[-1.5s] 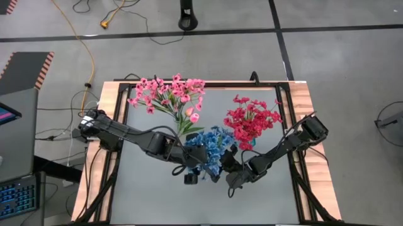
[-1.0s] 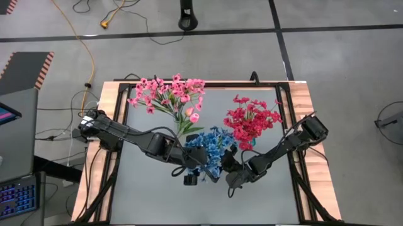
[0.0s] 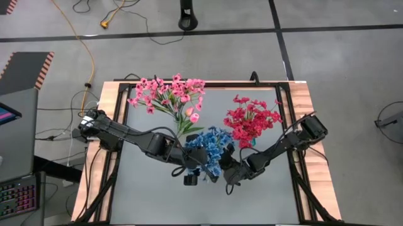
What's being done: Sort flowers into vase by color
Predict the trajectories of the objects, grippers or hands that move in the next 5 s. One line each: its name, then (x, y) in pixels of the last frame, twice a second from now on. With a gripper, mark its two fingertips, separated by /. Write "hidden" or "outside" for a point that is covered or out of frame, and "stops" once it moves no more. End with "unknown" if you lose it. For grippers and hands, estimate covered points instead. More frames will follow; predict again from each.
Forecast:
robot's right gripper: (204, 160)/(210, 151) (206, 162)/(213, 152) (209, 169)/(215, 158) (211, 171)/(217, 160) (216, 171)/(222, 159) (211, 176)/(215, 163) (211, 167)/(217, 155) (204, 162)/(210, 151) (203, 160)/(208, 150) (205, 156)/(206, 154) (205, 156)/(206, 154)

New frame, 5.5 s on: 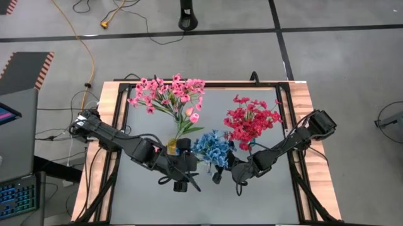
robot's left gripper: (199, 162)/(198, 173) (193, 156)/(193, 168) (192, 157)/(193, 169) (196, 161)/(196, 174) (197, 162)/(196, 174) (199, 163)/(198, 176) (203, 165)/(202, 178) (203, 165)/(201, 179) (209, 171)/(207, 184) (212, 174)/(209, 187) (212, 174)/(209, 187)

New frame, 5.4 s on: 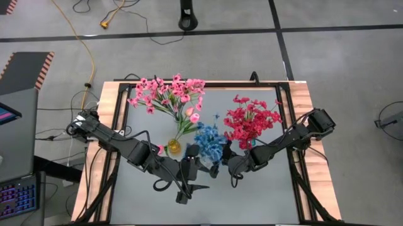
blue flower bunch: (209, 143) (208, 142) (207, 142) (206, 143) (205, 146) (205, 149) (205, 153) stops
robot's left gripper: (212, 173)/(209, 187) (210, 171)/(208, 185) (203, 162)/(200, 176) (193, 151)/(191, 166) (186, 147)/(183, 161) (168, 136)/(167, 149) (155, 128)/(155, 139) (152, 126)/(152, 137) (154, 127)/(155, 137) (150, 123)/(152, 132) (149, 120)/(151, 129)
robot's right gripper: (203, 151)/(204, 149) (203, 151)/(204, 149) (203, 150)/(204, 149) (203, 151)/(204, 149) (202, 155)/(204, 151) (201, 158)/(204, 151) (205, 159)/(208, 151) (211, 160)/(214, 153) (224, 163)/(225, 154) (250, 155)/(250, 145) (264, 144)/(263, 135)

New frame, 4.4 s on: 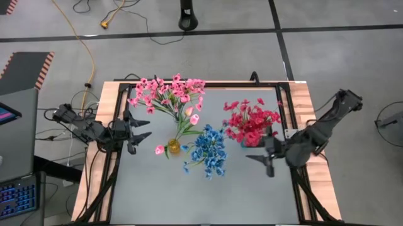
robot's left gripper: (151, 124)/(152, 133) (149, 121)/(151, 130) (148, 118)/(151, 127) (148, 115)/(151, 123) (148, 115)/(152, 123) (149, 117)/(153, 125) (153, 118)/(156, 126) (153, 112)/(157, 120) (157, 120)/(158, 129) stops
robot's right gripper: (245, 156)/(245, 147) (263, 145)/(262, 136) (265, 153)/(262, 144) (264, 152)/(261, 143) (258, 143)/(257, 135) (256, 143)/(255, 135) (256, 142)/(255, 134) (255, 141)/(254, 133) (255, 144)/(254, 137) stops

